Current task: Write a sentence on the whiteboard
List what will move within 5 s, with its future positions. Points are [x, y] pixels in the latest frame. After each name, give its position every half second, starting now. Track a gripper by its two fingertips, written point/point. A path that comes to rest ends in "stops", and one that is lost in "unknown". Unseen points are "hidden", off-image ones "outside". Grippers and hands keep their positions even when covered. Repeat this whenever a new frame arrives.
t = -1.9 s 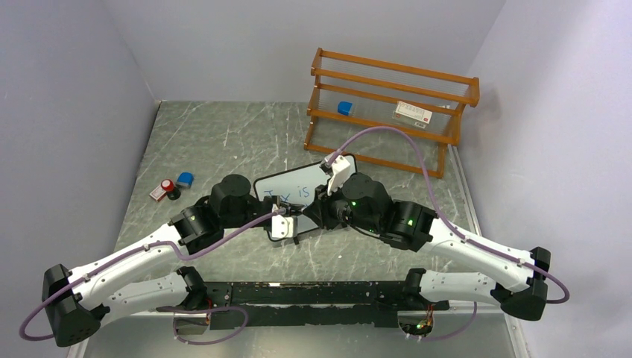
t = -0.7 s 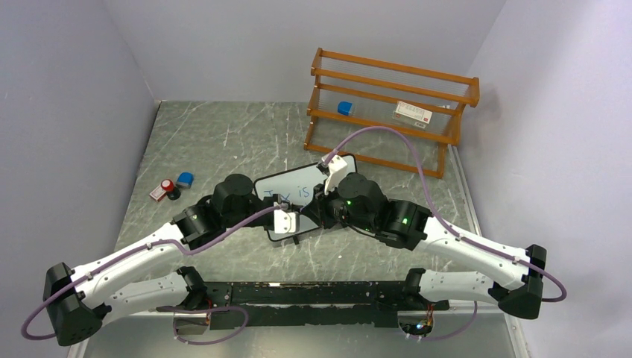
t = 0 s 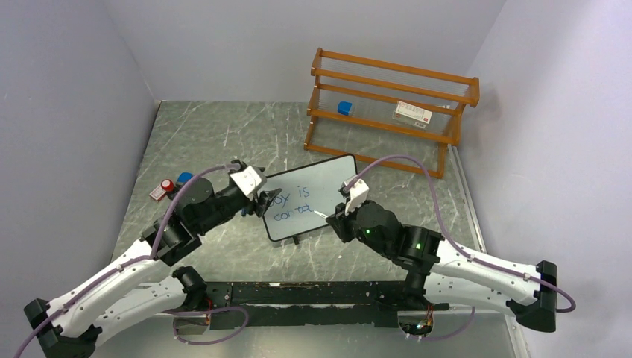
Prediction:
robot's left gripper: [265, 168]/[281, 187] [257, 161]/[273, 173] [282, 168]/[288, 177] [288, 179]/[290, 183] stops

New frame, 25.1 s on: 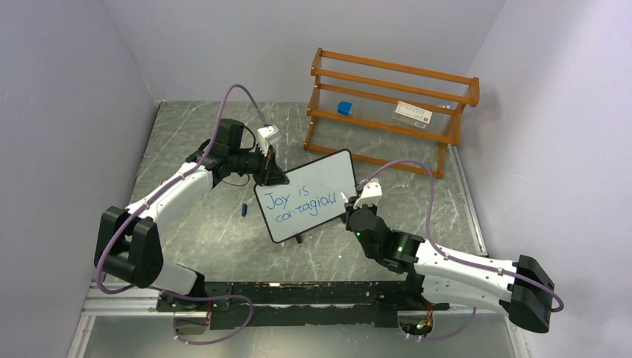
white marker pen: [349, 205] [347, 202] [346, 203] [348, 206] [349, 209] [347, 209] [354, 208] [354, 206] [354, 205] [364, 197] [377, 195]
robot's left gripper: [288, 181]/[289, 182] [288, 181]/[289, 182] [288, 181]/[288, 182] [288, 181]/[289, 182] [288, 181]/[289, 182] [288, 181]/[289, 182] [288, 181]/[289, 182] [288, 181]/[289, 182] [288, 181]/[289, 181] [281, 175]/[285, 179] [240, 143]/[265, 152]
robot's right gripper: [348, 203]/[350, 202] [346, 200]/[348, 199] [343, 201]/[346, 201] [347, 206]/[349, 205] [347, 209]/[349, 209] [344, 208]/[346, 208] [353, 208]/[355, 208] [353, 205]/[355, 204] [353, 204]/[356, 204] [364, 195]/[366, 194] [378, 193]/[380, 193]

